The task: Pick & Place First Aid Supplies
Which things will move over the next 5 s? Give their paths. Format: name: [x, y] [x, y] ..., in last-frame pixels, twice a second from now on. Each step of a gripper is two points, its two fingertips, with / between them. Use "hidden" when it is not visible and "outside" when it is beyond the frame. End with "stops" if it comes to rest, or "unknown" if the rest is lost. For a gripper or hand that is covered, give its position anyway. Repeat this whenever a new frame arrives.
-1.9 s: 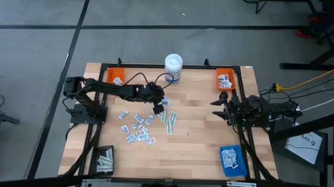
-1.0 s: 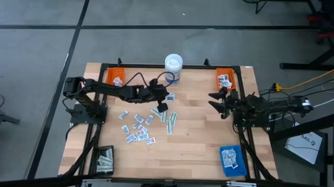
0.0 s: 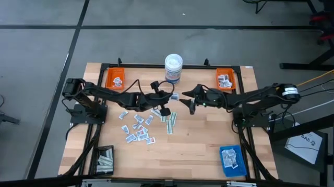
white square wipe packet: [174, 96] [175, 96] [180, 94] [191, 89] [201, 83] hidden hidden hidden hidden hidden hidden
robot's left gripper: [172, 93]/[172, 94] [173, 93]/[173, 93] [172, 94]/[172, 94] [163, 87]/[165, 92] [151, 94]/[152, 98] [150, 97]/[152, 101] [151, 101]/[152, 105] [151, 112]/[152, 116] stops
robot's right gripper: [180, 99]/[182, 93] [176, 98]/[178, 94] [177, 95]/[177, 95] [183, 95]/[183, 95] [198, 88]/[199, 88] [219, 79]/[219, 79] [227, 79]/[227, 79] [229, 80]/[229, 80] [226, 84]/[226, 84] [230, 81]/[230, 81] [227, 80]/[233, 79]

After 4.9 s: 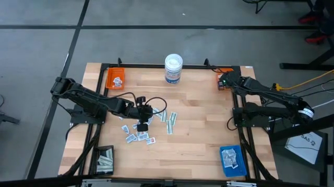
robot's left gripper: [151, 112]/[152, 116] [151, 113]/[151, 117] [151, 114]/[151, 118] [151, 114]/[151, 118] [150, 116]/[151, 120] [147, 117]/[148, 120] [132, 124]/[132, 128] [128, 115]/[130, 118] [124, 112]/[127, 115] [123, 114]/[125, 116] [123, 115]/[124, 116]
robot's right gripper: [229, 81]/[233, 80] [213, 80]/[219, 78] [200, 95]/[202, 90] [203, 106]/[203, 100] [207, 107]/[207, 100] [210, 105]/[210, 99] stops

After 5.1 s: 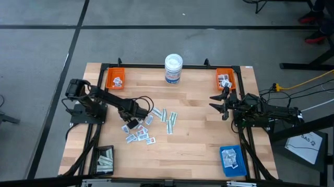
small wrapped bandage: [123, 115] hidden hidden hidden hidden hidden hidden hidden hidden hidden [118, 82]
robot's left gripper: [124, 116]/[124, 116] [129, 114]/[129, 114] [139, 111]/[139, 111] [141, 98]/[141, 98] [134, 76]/[134, 76] [120, 71]/[120, 71] [116, 77]/[116, 77] [114, 76]/[115, 77] [113, 75]/[117, 78] [120, 78]/[123, 81] [140, 86]/[142, 89]

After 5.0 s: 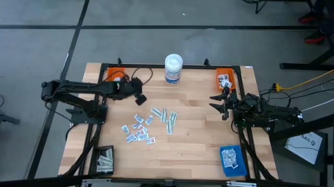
robot's left gripper: [140, 86]/[142, 89] [150, 102]/[152, 106] [152, 117]/[153, 121] [158, 117]/[158, 121] [150, 114]/[150, 118] [151, 113]/[151, 117] [152, 117]/[151, 119] [151, 118]/[151, 118] [155, 119]/[155, 119] [155, 120]/[155, 125] [155, 117]/[157, 122]

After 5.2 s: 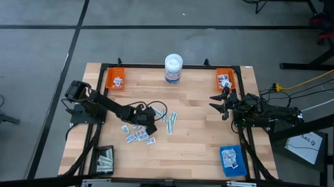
robot's left gripper: [152, 117]/[155, 121] [152, 118]/[155, 122] [152, 118]/[154, 122] [152, 117]/[154, 122] [152, 121]/[152, 122] [152, 122]/[152, 122] [154, 120]/[154, 120] [151, 115]/[151, 115] [149, 112]/[149, 112] [145, 100]/[145, 100] [136, 86]/[136, 86]

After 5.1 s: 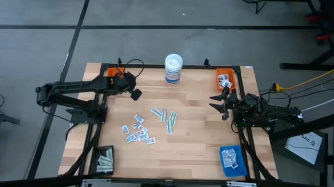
robot's left gripper: [134, 84]/[134, 84] [124, 77]/[124, 77] [115, 72]/[115, 72] [113, 72]/[117, 74] [126, 69]/[129, 72] [146, 79]/[148, 83] [154, 101]/[155, 105] [159, 109]/[159, 113] [158, 112]/[157, 116] [155, 110]/[154, 114] [155, 111]/[154, 113]

